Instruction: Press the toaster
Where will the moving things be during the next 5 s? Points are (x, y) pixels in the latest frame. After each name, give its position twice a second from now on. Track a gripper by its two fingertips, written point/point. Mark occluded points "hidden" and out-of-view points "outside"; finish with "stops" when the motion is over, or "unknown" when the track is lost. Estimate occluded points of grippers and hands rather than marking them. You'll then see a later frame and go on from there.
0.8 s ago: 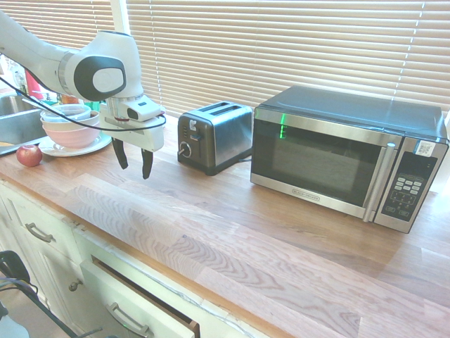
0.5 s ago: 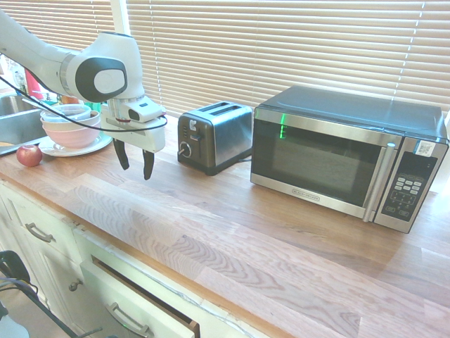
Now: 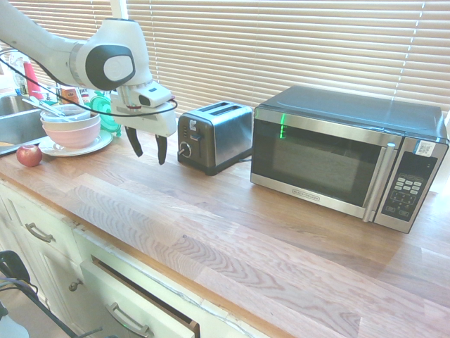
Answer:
gripper: (162, 160)/(141, 153) (188, 140)/(168, 133) (193, 129)/(174, 123) (200, 131)/(181, 124) (203, 131)/(183, 124) (204, 132)/(184, 125) (200, 132)/(187, 128) (197, 128)/(191, 127) (195, 127)/(195, 127) (199, 129)/(199, 129) (197, 131)/(197, 131)

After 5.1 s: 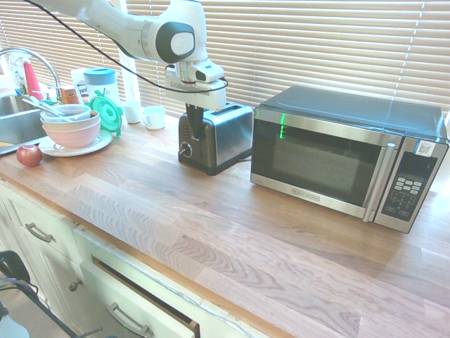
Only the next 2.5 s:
black toaster lever: (196, 139) (196, 142) (197, 144) (197, 147) (197, 151) (197, 154)
gripper: (197, 131)/(197, 131) (199, 131)/(199, 131) (198, 133)/(198, 133) (200, 141)/(200, 141) (199, 146)/(199, 146) (199, 148)/(199, 148)

